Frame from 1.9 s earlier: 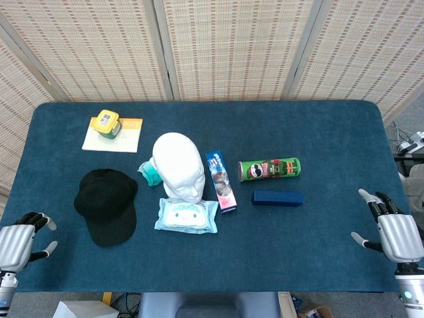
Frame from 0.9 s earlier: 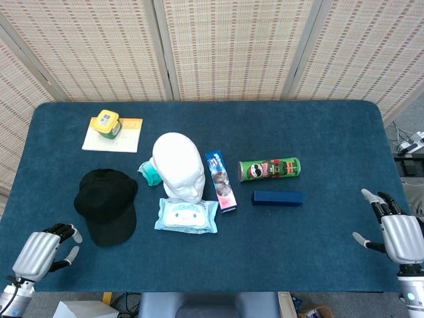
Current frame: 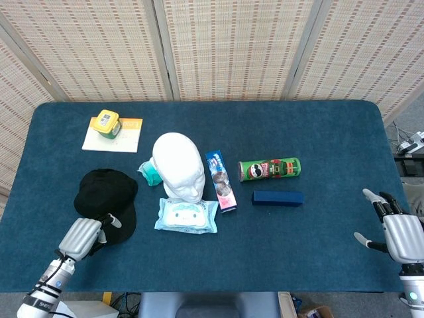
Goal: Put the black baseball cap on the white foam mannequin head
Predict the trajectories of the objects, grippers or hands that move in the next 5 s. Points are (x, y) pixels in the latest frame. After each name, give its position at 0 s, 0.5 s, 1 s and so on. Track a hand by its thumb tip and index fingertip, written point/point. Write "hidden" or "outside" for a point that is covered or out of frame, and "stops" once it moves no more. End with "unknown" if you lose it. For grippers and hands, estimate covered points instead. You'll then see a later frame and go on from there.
black baseball cap: (107, 206) (106, 205) (94, 194) (91, 191) (91, 191) (91, 191) (91, 191) (91, 191) (91, 191) (91, 190) (93, 187)
left robot hand: (103, 235)/(120, 226) (99, 224)/(113, 216) (83, 216)/(96, 206) (90, 224)/(97, 209) (98, 237)/(101, 213) (100, 238)/(103, 213) (99, 235)/(101, 212) (97, 233)/(98, 212) (95, 232)/(96, 212) (92, 230)/(91, 210) (92, 224)/(90, 206)
right robot hand: (354, 233)/(363, 189) (354, 233)/(364, 189) (354, 233)/(364, 189) (356, 233)/(365, 189) (359, 233)/(371, 189) stops

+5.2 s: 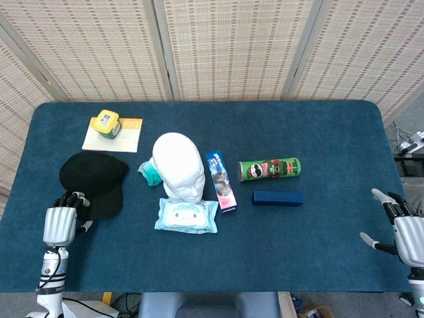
black baseball cap: (94, 185) (93, 180) (93, 178) (93, 176) (93, 174) (94, 173) (98, 171) (102, 164) (103, 156) (111, 143) (133, 139)
left robot hand: (91, 222)/(89, 204) (90, 215)/(90, 205) (89, 212)/(88, 206) (89, 209)/(87, 204) (89, 206)/(87, 201) (88, 202)/(86, 199) (89, 197)/(86, 194) (89, 191)/(86, 188) (89, 185)/(85, 181) (98, 174)/(94, 170) (119, 173)/(116, 168)

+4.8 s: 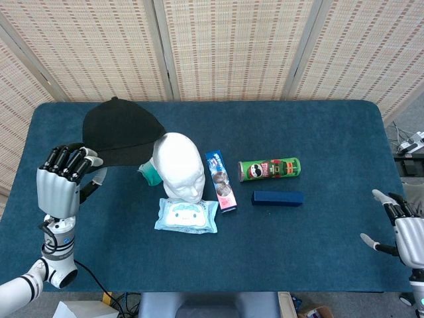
black baseball cap: (120, 135) (147, 143) (167, 153) (174, 162) (179, 168) (180, 172) stops
left robot hand: (105, 168)/(102, 162) (134, 180)/(132, 173) (157, 194)/(156, 188) (169, 206)/(171, 199) (176, 213)/(180, 203) (175, 218)/(186, 196) (169, 219)/(181, 189) (154, 217)/(163, 186) (117, 213)/(117, 181) (88, 219)/(86, 195) (78, 229)/(75, 211)

